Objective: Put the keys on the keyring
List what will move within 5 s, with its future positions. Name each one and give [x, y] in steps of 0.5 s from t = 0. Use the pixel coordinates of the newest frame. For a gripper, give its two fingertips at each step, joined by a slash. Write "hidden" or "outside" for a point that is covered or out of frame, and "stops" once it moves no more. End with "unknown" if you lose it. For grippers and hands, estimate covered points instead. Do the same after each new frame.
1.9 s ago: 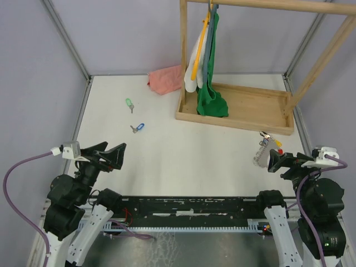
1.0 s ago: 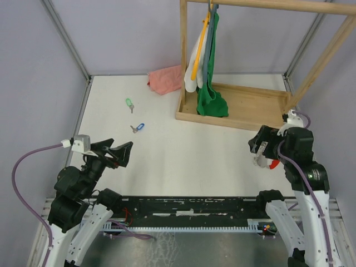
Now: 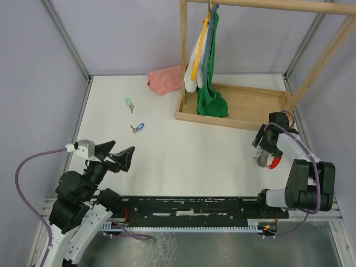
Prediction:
metal keyring holder with red handle: [268, 153] [259, 154] [238, 154] [203, 155] [195, 158] [193, 151] [192, 141] [190, 141] stops
robot's left gripper: [115, 140]/[133, 145] [115, 140]/[133, 145] [116, 140]/[133, 145] [122, 139]/[139, 145] [142, 144]/[155, 147] [158, 142]/[168, 142] [166, 127]/[173, 129] [174, 133]/[176, 136] [183, 140]/[184, 142] [180, 136]/[184, 140] [178, 135]/[184, 139]
robot's right gripper: [257, 147]/[273, 155] [257, 150]/[267, 155] [238, 154]/[245, 156] [200, 154]/[206, 152] [190, 161]/[195, 158] [189, 157]/[194, 153] [190, 145]/[194, 141] [187, 146]/[190, 142] stops

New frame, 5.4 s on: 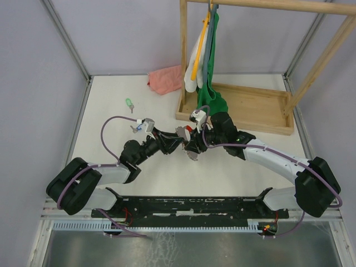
metal keyring holder with red handle: [188, 142] [188, 142] [188, 143] [190, 149] [191, 154] stops
robot's left gripper: [179, 134]/[183, 137] [176, 133]/[178, 135] [168, 134]/[172, 135] [170, 144]/[174, 145] [177, 153]/[179, 153] [178, 150]/[181, 150] [178, 151]/[180, 152] [177, 152]/[179, 152] stops
robot's right gripper: [186, 147]/[189, 143] [186, 147]/[189, 143] [187, 147]/[190, 143] [188, 153]/[191, 149] [188, 157]/[192, 154] stops

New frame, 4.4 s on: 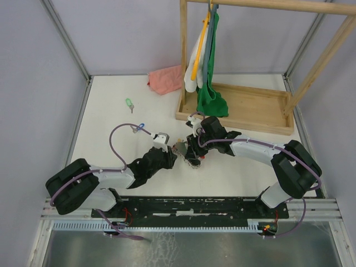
metal keyring holder with red handle: [190, 154] [190, 154] [190, 154] [190, 154] [190, 154] [192, 158] [189, 157] [186, 155] [188, 158] [191, 162] [192, 163]
robot's left gripper: [173, 155]/[176, 155] [176, 153]/[179, 154] [175, 150]/[178, 151] [177, 149]/[177, 149] [178, 148]/[178, 148] [183, 151]/[183, 151] [183, 149]/[183, 149] [182, 148]/[182, 148] [184, 149]/[184, 149] [186, 151]/[186, 151] [186, 152]/[186, 152]
robot's right gripper: [186, 157]/[190, 154] [186, 156]/[189, 154] [185, 156]/[189, 154] [185, 156]/[188, 153] [187, 155]/[190, 152] [190, 157]/[197, 150] [194, 153]/[200, 138] [190, 152]/[190, 143] [185, 150]/[184, 145] stops

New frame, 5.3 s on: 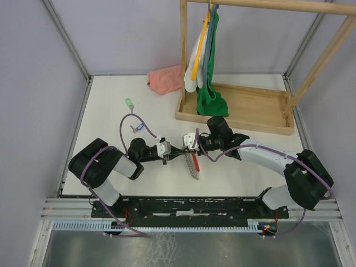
robot's left gripper: [186, 152]/[186, 152] [185, 152]/[186, 153] [184, 151]/[185, 154] [184, 151]/[185, 153] [185, 151]/[185, 152] [185, 151]/[185, 151] [185, 151]/[185, 151] [185, 151]/[185, 151] [183, 147]/[184, 150] [155, 119]/[164, 123] [130, 122]/[139, 120]

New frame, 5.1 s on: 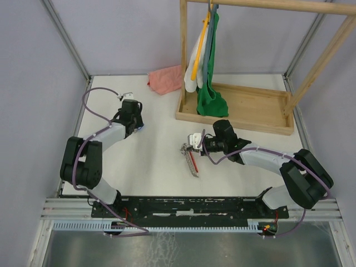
key with blue tag: [137, 128] hidden hidden [141, 107] [141, 110] [142, 111] [153, 133] [162, 151] [163, 152] [164, 152] [166, 154]
robot's left gripper: [130, 123]/[138, 121] [134, 129]/[140, 128] [144, 133]/[144, 133] [137, 125]/[144, 123] [133, 105]/[140, 103] [139, 106]/[141, 106] [152, 135]/[152, 135] [152, 145]/[158, 144] [155, 152]/[161, 152] [159, 153]/[162, 153] [163, 152]/[165, 152]

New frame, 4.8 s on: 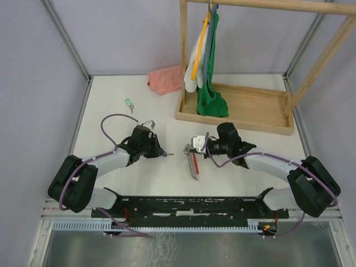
metal keyring holder with red handle: [192, 162] [192, 162] [192, 163] [193, 163] [193, 164] [193, 164] [193, 164] [193, 163] [193, 158] [193, 153] [191, 156]
key with blue tag: [165, 154] [169, 154] [169, 154] [169, 154] [169, 154] [169, 154] [170, 155] [169, 152] [172, 146] [174, 142] [177, 145]
robot's left gripper: [161, 153]/[163, 153] [166, 153]/[169, 154] [166, 151]/[171, 153] [164, 151]/[168, 156] [165, 152]/[167, 156] [165, 154]/[167, 157] [166, 156]/[167, 156] [167, 155]/[167, 155] [172, 141]/[172, 141] [175, 139]/[175, 139] [179, 145]/[179, 145]
robot's right gripper: [190, 151]/[190, 151] [190, 151]/[190, 151] [190, 151]/[190, 151] [190, 151]/[190, 151] [190, 152]/[190, 152] [190, 152]/[190, 152] [190, 152]/[190, 152] [191, 151]/[191, 151] [190, 148]/[190, 148] [192, 141]/[192, 141] [192, 142]/[192, 142]

